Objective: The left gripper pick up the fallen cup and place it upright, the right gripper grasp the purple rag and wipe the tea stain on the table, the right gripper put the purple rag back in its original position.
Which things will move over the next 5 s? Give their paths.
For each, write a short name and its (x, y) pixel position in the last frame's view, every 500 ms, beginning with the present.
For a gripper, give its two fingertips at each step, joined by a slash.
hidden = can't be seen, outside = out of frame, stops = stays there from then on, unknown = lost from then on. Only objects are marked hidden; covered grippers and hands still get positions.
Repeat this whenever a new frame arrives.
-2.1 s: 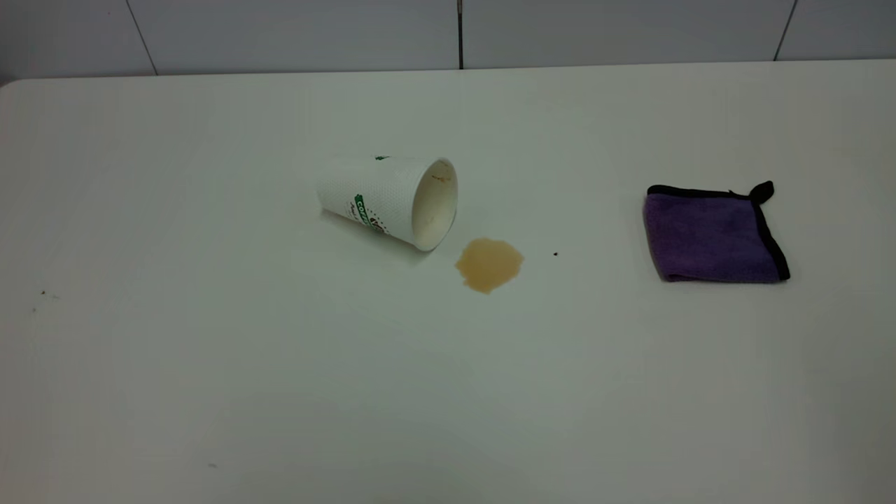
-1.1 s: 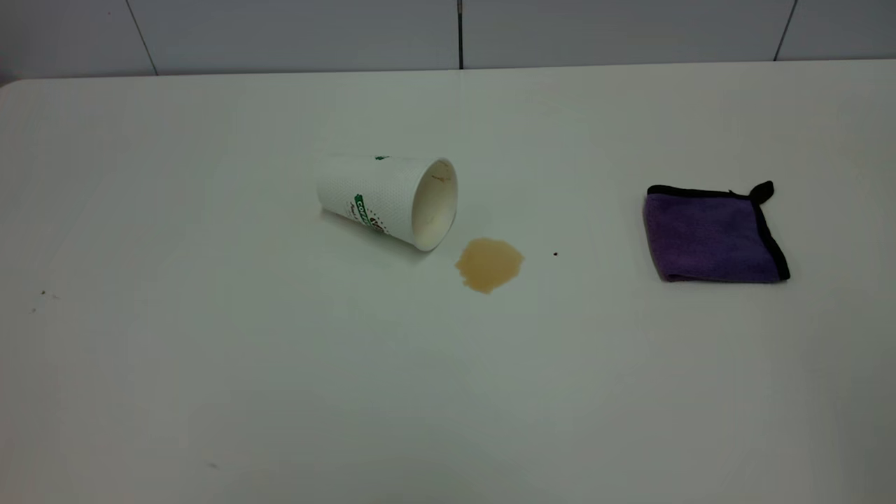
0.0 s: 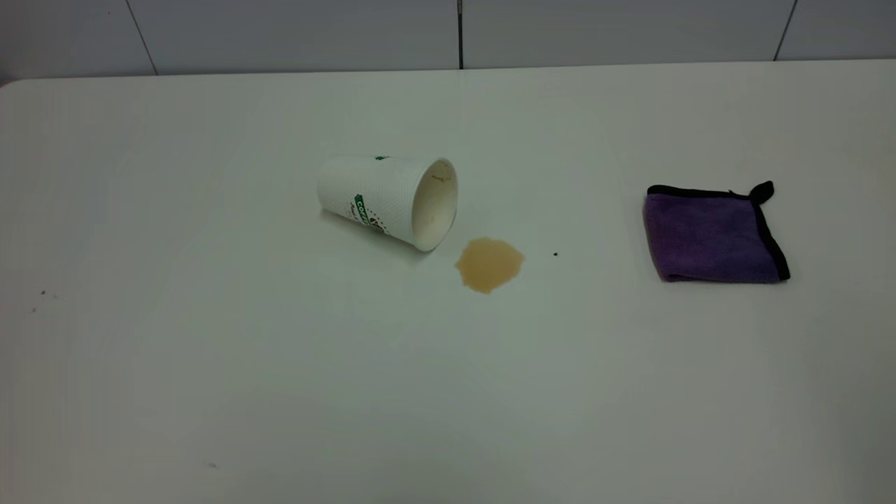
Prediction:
white paper cup: (391, 202) (391, 202) (391, 202) (391, 202) (391, 202) (391, 202) (389, 201) (385, 201) (379, 195) (359, 164) (315, 113)
robot's left gripper: outside outside (27, 123)/(90, 127) (316, 156)/(366, 170) (396, 122)/(439, 153) (410, 144)/(448, 177) (410, 145)/(445, 178) (395, 145)/(427, 178) (385, 157)/(396, 170) (353, 109)/(353, 109) (282, 72)/(282, 72)

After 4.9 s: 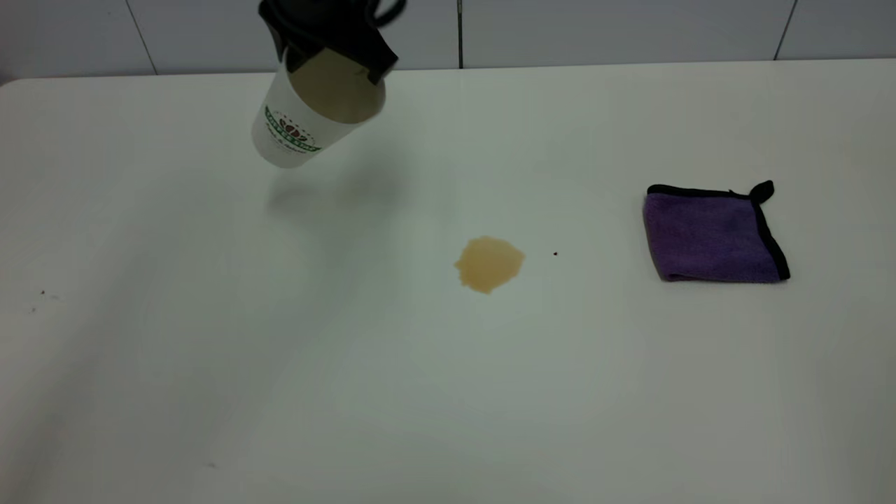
white paper cup: (316, 108) (310, 140) (328, 175) (331, 174) (334, 172) stops
robot's left gripper: (292, 62)/(292, 62) (287, 111)/(287, 111) (307, 147)/(307, 147) (313, 144)/(321, 146) (297, 107)/(336, 115) outside outside outside outside outside outside

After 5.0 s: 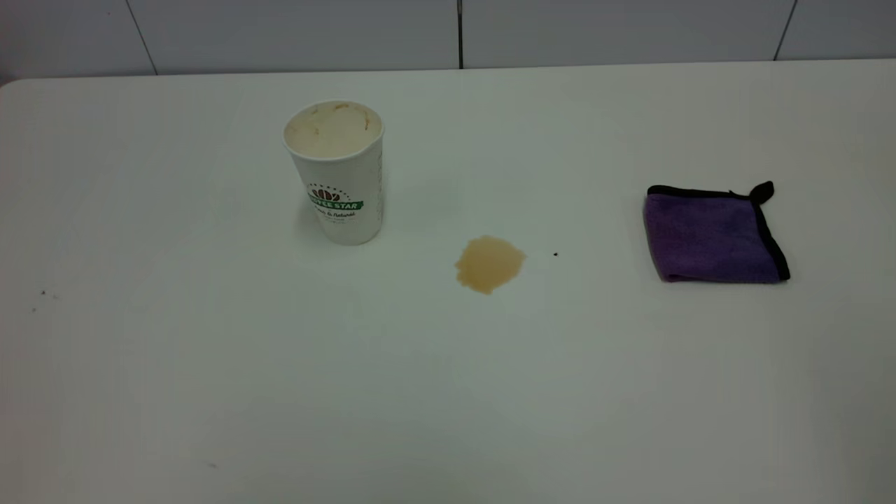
purple rag with black trim: (714, 235) (714, 235) (714, 235) (714, 235) (714, 235) (714, 235) (714, 235) (714, 235) (714, 235) (706, 238) (614, 227)
robot's right gripper: outside outside outside outside outside (829, 102)/outside (692, 169)/(749, 159) (654, 194)/(705, 184) (661, 223)/(709, 210) (675, 222)/(686, 220) (588, 201)/(592, 200)

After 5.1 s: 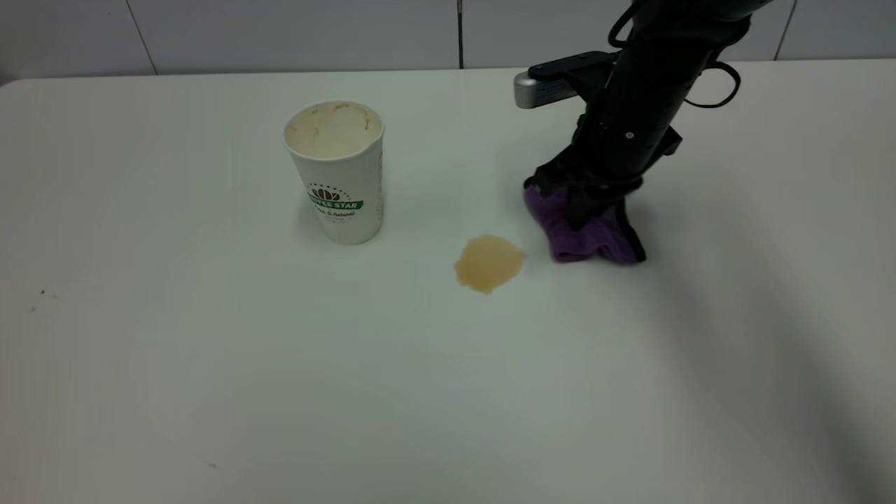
purple rag with black trim: (584, 223) (500, 247) (463, 330) (545, 257) (634, 229) (714, 218) stops
robot's right gripper: (561, 193)/(565, 191) (467, 219)/(470, 218) (420, 318)/(424, 316) (496, 248)/(499, 246) (671, 203)/(675, 202) (681, 206)/(690, 204) (662, 197)/(708, 186) outside outside outside outside

